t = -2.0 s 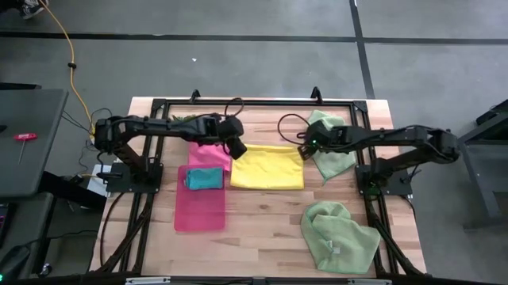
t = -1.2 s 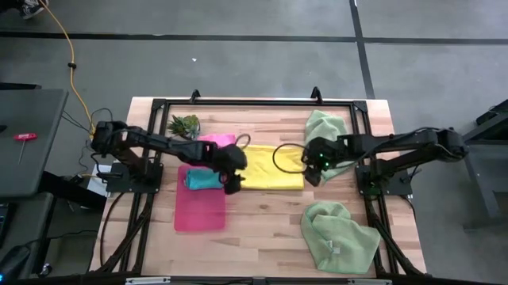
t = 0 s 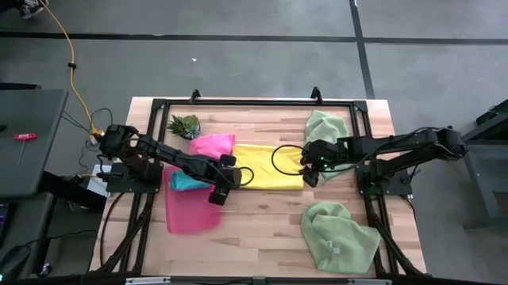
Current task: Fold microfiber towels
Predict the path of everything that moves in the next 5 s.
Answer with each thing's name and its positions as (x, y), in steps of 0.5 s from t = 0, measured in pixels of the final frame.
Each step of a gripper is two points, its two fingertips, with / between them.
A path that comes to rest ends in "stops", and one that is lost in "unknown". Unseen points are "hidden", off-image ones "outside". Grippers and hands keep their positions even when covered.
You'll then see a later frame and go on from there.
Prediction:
pink plastic tray: (190, 199) (190, 199) (181, 199) (175, 200) stops
robot's left gripper: (232, 179)/(230, 185) (239, 177)/(238, 185) (214, 195)/(215, 202) (200, 206)/(201, 213) (224, 184)/(223, 191) (235, 181)/(233, 189) (232, 182)/(231, 189) (232, 185)/(231, 189) stops
robot's right gripper: (299, 171)/(303, 163) (299, 171)/(303, 163) (299, 171)/(303, 163) (299, 170)/(303, 162) (299, 169)/(303, 161) (299, 168)/(303, 160) (299, 167)/(303, 158) (300, 179)/(303, 171) (300, 190)/(299, 180) (302, 196)/(301, 186) (301, 193)/(300, 185)

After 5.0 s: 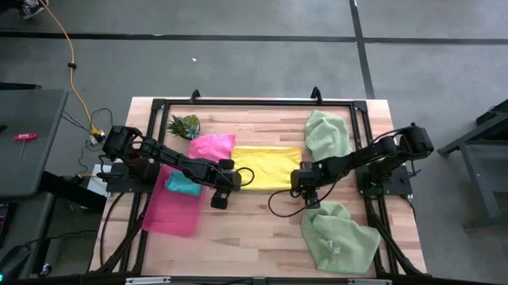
yellow microfiber towel: (266, 169) (266, 173) (266, 180) stops
robot's left gripper: (231, 187)/(231, 187) (227, 194)/(227, 194) (222, 202)/(222, 202) (228, 176)/(228, 176) (228, 173)/(228, 174) (227, 169)/(228, 173) (226, 159)/(229, 167) (237, 176)/(240, 183) (227, 174)/(233, 177) (231, 175)/(231, 176) (225, 177)/(225, 177)
robot's right gripper: (301, 193)/(300, 185) (303, 194)/(303, 193) (303, 196)/(303, 196) (302, 177)/(302, 177) (302, 175)/(302, 175) (301, 175)/(302, 173) (304, 168)/(310, 159) (308, 171)/(314, 162) (310, 176)/(317, 171) stops

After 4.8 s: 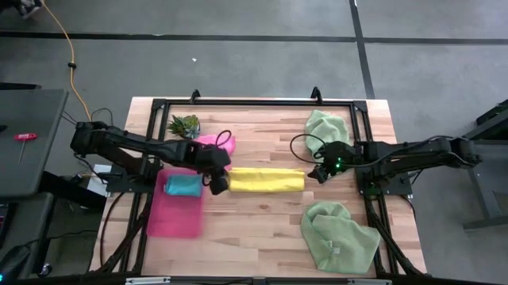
yellow microfiber towel: (267, 180) (267, 180) (272, 180) (278, 180) (283, 181) (287, 181) (291, 176) (288, 173) (280, 173) (274, 173) (271, 173)
robot's left gripper: (227, 174)/(227, 174) (226, 181)/(226, 181) (232, 177)/(232, 177) (238, 180)/(238, 180) (238, 182)/(238, 182) (242, 184)/(242, 184) (251, 182)/(251, 182) (248, 182)/(248, 182) (250, 179)/(250, 179) stops
robot's right gripper: (308, 175)/(314, 170) (307, 176)/(314, 171) (313, 182)/(320, 179) (309, 186)/(318, 183) (300, 186)/(308, 184) (313, 182)/(313, 182) (318, 174)/(319, 174) (308, 172)/(308, 172) (299, 173)/(299, 173) (281, 174)/(281, 174) (271, 176)/(271, 176)

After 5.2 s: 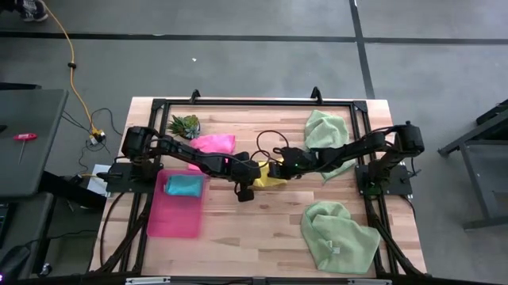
yellow microfiber towel: (269, 173) (269, 174) (268, 174) (268, 173) (268, 172) (268, 172) (269, 177) (269, 184) (270, 190) stops
robot's left gripper: (255, 180)/(255, 180) (255, 180)/(255, 180) (250, 179)/(250, 179) (261, 175)/(261, 175) (278, 183)/(278, 183) (277, 166)/(277, 166) (262, 167)/(262, 167) (259, 176)/(259, 176) (270, 198)/(270, 198) (276, 190)/(276, 190) (267, 170)/(268, 173)
robot's right gripper: (268, 176)/(268, 176) (263, 175)/(268, 175) (262, 160)/(266, 160) (284, 154)/(289, 151) (303, 163)/(303, 163) (301, 161)/(301, 161) stops

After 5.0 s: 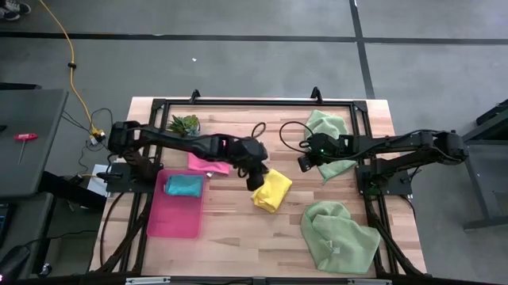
yellow microfiber towel: (272, 191) (272, 191) (272, 191) (272, 193) (274, 194) (266, 179) (214, 175) (181, 186) (179, 208) (179, 214) (179, 208)
robot's left gripper: (267, 170)/(268, 173) (261, 179)/(267, 188) (261, 185)/(268, 193) (262, 192)/(265, 196) (269, 195)/(269, 195) (266, 177)/(266, 177) (203, 174)/(203, 174) (176, 179)/(176, 179) (175, 205)/(175, 205) (179, 211)/(179, 211) (179, 202)/(179, 202)

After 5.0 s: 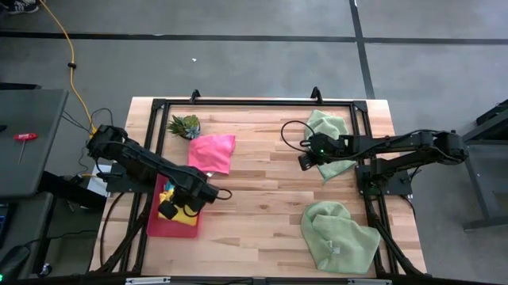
robot's left gripper: (179, 202)/(179, 202) (181, 203)/(178, 208) (187, 196)/(182, 205) (190, 185)/(185, 193) (182, 189)/(182, 189) (177, 193)/(177, 193) (169, 196)/(169, 196) (180, 191)/(180, 191) (174, 199)/(174, 199) (174, 192)/(174, 192) (197, 168)/(197, 168)

